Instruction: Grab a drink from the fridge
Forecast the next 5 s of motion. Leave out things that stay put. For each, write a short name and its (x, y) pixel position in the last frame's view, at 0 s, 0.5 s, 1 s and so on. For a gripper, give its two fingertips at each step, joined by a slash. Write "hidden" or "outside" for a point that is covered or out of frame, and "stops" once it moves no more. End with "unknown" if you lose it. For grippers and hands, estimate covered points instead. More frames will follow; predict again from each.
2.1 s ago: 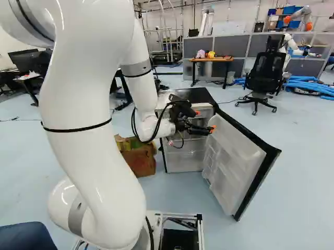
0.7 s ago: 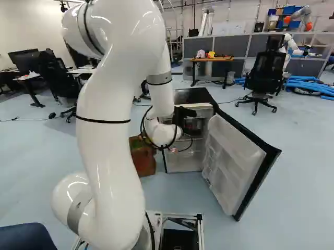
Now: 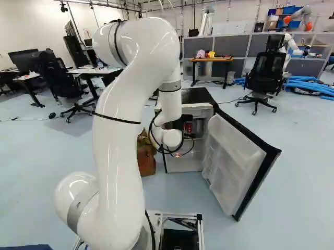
black gripper with orange fingertips: (165, 129)/(184, 130) (165, 131)/(184, 132) (166, 133)/(185, 134) (167, 135)/(185, 136) (168, 136)/(186, 137) (168, 136)/(186, 137) (169, 134)/(187, 136) (169, 132)/(187, 135) stops

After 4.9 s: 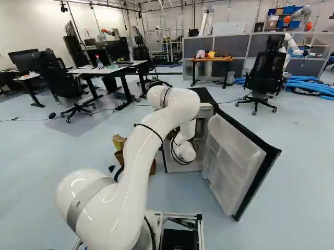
black gripper with orange fingertips: (169, 131)/(186, 134) (169, 131)/(186, 133) (169, 130)/(185, 133) (169, 130)/(185, 133) (169, 130)/(185, 133) (169, 130)/(185, 133) (169, 130)/(185, 132) (169, 129)/(185, 131) (169, 128)/(184, 130) (169, 128)/(183, 129) (171, 128)/(181, 129)

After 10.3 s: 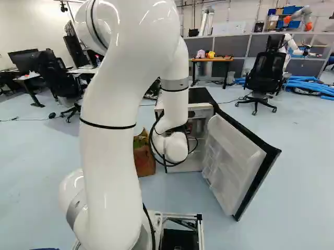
black gripper with orange fingertips: (172, 129)/(179, 130) (172, 125)/(179, 126) (172, 122)/(180, 123) (173, 118)/(181, 119) (174, 112)/(182, 113) (176, 106)/(184, 107) (178, 103)/(185, 104) (179, 100)/(187, 101) (181, 97)/(188, 98) stops

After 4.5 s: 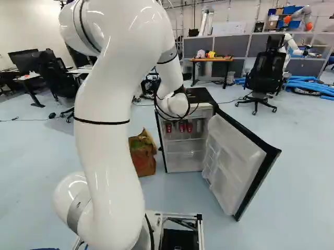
black gripper with orange fingertips: (181, 96)/(188, 97) (181, 95)/(188, 96) (178, 94)/(191, 96) (175, 94)/(193, 96) (174, 94)/(194, 97) (175, 94)/(197, 97) (182, 92)/(204, 97) (193, 91)/(215, 98) (206, 88)/(228, 99) (219, 87)/(240, 103) (230, 89)/(252, 108)

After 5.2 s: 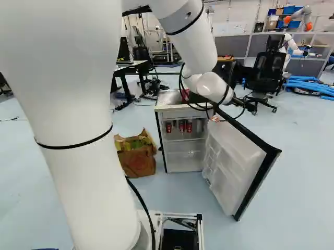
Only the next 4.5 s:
black gripper with orange fingertips: (234, 90)/(256, 110) (237, 94)/(259, 115) (241, 98)/(262, 119) (241, 103)/(262, 124) (244, 107)/(264, 127) (250, 107)/(270, 127) (250, 109)/(271, 129) (249, 113)/(270, 132) (247, 118)/(268, 136) (245, 123)/(266, 140)

